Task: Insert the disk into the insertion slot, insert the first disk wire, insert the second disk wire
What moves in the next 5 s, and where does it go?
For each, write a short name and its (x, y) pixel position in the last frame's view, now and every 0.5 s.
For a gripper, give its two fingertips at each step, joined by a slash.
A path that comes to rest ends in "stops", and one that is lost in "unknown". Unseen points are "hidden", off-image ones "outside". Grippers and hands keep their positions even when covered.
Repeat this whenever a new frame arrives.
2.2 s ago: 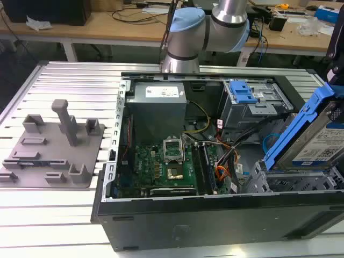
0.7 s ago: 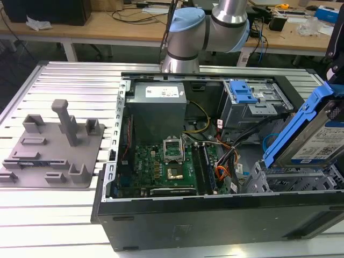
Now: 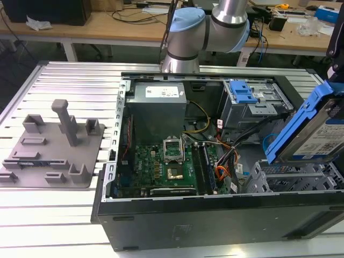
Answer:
hard disk in blue caddy: (327, 129) (328, 129) (328, 129) (327, 128) (324, 129) (322, 132) (320, 134) (319, 136) (317, 138) (316, 140) (312, 143)
gripper: (324, 98)/(336, 113) (326, 98)/(338, 113) (326, 98)/(338, 113) (323, 96)/(334, 111) (321, 99)/(332, 114) (319, 103)/(329, 117) (317, 105)/(327, 120) (315, 107)/(325, 122) (314, 110)/(324, 124) (312, 113)/(322, 127) (310, 116)/(319, 131)

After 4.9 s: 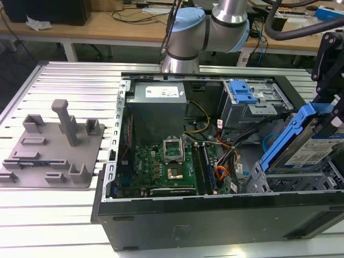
hard disk in blue caddy: (313, 142) (308, 147) (297, 160) (277, 185) stops
gripper: (310, 116)/(320, 130) (305, 122)/(314, 136) (301, 126)/(310, 142) (298, 120)/(315, 148) (298, 120)/(315, 148) (298, 120)/(315, 148) (298, 120)/(315, 148) (298, 121)/(316, 148) (301, 126)/(322, 151) (305, 129)/(328, 152) (299, 128)/(318, 149)

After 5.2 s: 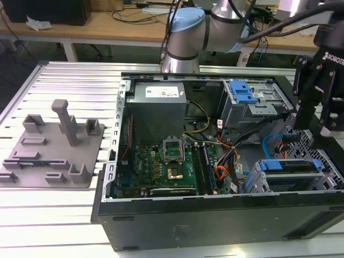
gripper: (297, 124)/(315, 144) (295, 120)/(304, 128) (309, 117)/(318, 125) (312, 116)/(321, 123) (315, 114)/(324, 121) (305, 116)/(314, 123) (302, 117)/(310, 124) (296, 117)/(303, 124) (297, 122)/(304, 129) (295, 126)/(301, 132) (292, 126)/(299, 133)

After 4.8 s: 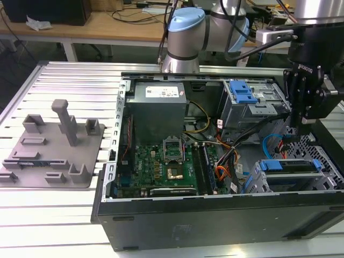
gripper: (294, 125)/(301, 132) (290, 128)/(296, 135) (289, 128)/(295, 135) (287, 129)/(293, 136) (287, 129)/(293, 136) (286, 129)/(292, 136) (287, 131)/(291, 135) stops

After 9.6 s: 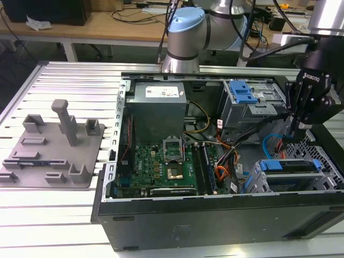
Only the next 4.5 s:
gripper: (293, 135)/(295, 137) (291, 134)/(293, 136) (293, 137)/(295, 139) (293, 138)/(295, 140) (294, 140)/(296, 142) (295, 140)/(296, 142) (296, 141)/(298, 143) (296, 141)/(297, 144) (298, 145)/(300, 148) (300, 146)/(302, 148)

